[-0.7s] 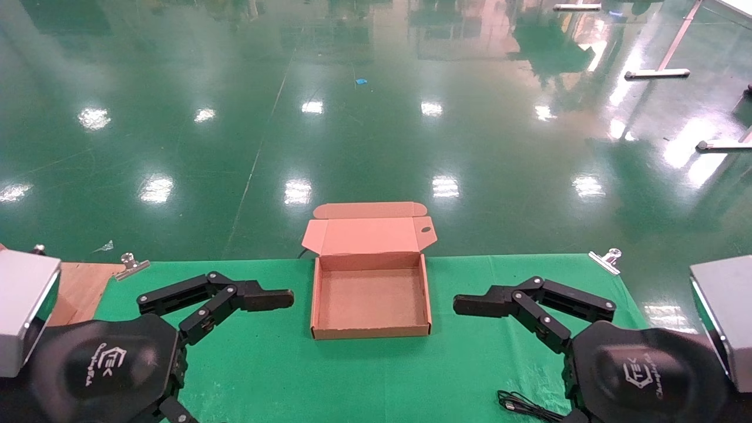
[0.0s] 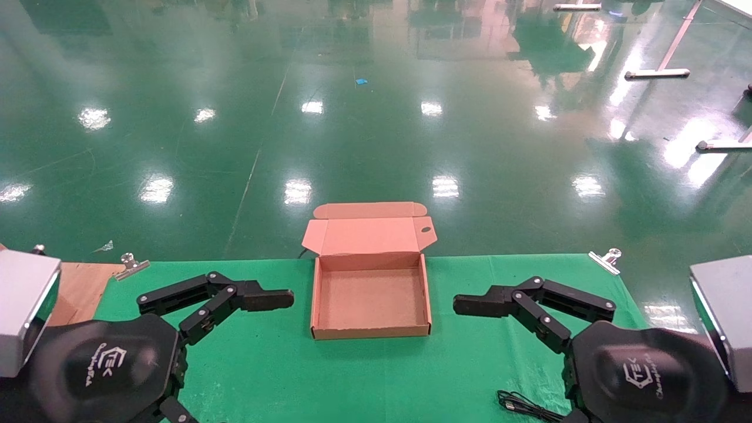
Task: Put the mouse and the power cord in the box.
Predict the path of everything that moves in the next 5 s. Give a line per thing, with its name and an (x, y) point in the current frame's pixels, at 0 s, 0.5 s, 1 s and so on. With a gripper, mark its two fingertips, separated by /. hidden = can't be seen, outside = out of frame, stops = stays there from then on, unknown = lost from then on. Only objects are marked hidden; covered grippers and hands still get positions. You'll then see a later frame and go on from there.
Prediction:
black wired mouse: (557, 417) (557, 417) (557, 417) (557, 417) (557, 417) (557, 417) (556, 418) (552, 419) (549, 420) (519, 363) (467, 283)
robot's left gripper: (285, 413)/(286, 306) (285, 420)/(287, 322) outside/(244, 380) outside/(207, 398) outside/(197, 403) outside/(196, 407) outside/(197, 409) outside/(197, 417) outside (200, 395)/(205, 384) (235, 282)/(238, 275)
robot's right gripper: outside/(467, 338) outside/(462, 365) outside/(532, 402) outside/(556, 388) outside/(546, 399) outside/(543, 402) outside/(542, 403) outside/(543, 411) outside/(546, 422) (537, 385)/(535, 380) (484, 275)/(483, 271)

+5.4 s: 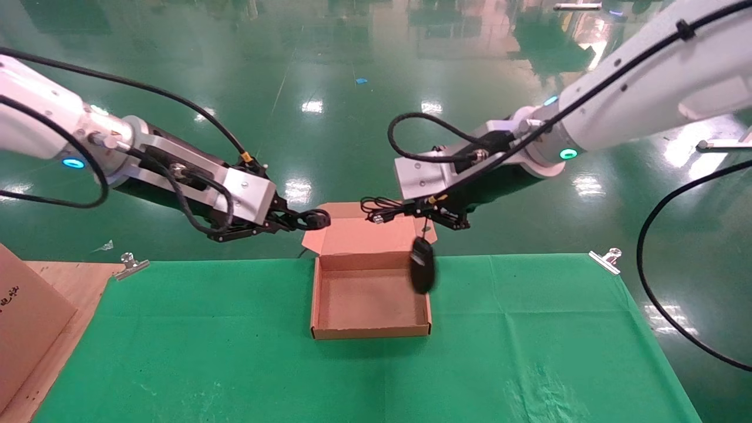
black wired mouse: (417, 254) (431, 250) (444, 247) (447, 282) (462, 293) (422, 295) (388, 297) (367, 300) (366, 309) (368, 315) (369, 315)
bundled black power cord: (294, 220) (336, 234) (378, 248) (381, 269) (382, 294) stops
robot's left gripper: (277, 238)/(280, 231) (339, 238)/(342, 231) (371, 253)/(372, 247) (374, 276)/(377, 271) (377, 278)/(381, 267) (354, 267)/(356, 238) (261, 268)/(256, 224) (233, 287)/(226, 241) (238, 290)/(231, 245) (269, 303)/(257, 255) (296, 318)/(281, 263)
robot's right gripper: (430, 231)/(429, 228) (428, 218)/(427, 214) (453, 236)/(452, 232) (457, 257)/(456, 253) (451, 263)/(451, 259) (415, 266)/(414, 262) (376, 271)/(376, 268) (371, 272)/(370, 268) (370, 281)/(369, 269) (364, 324)/(367, 290) (367, 349)/(379, 298)

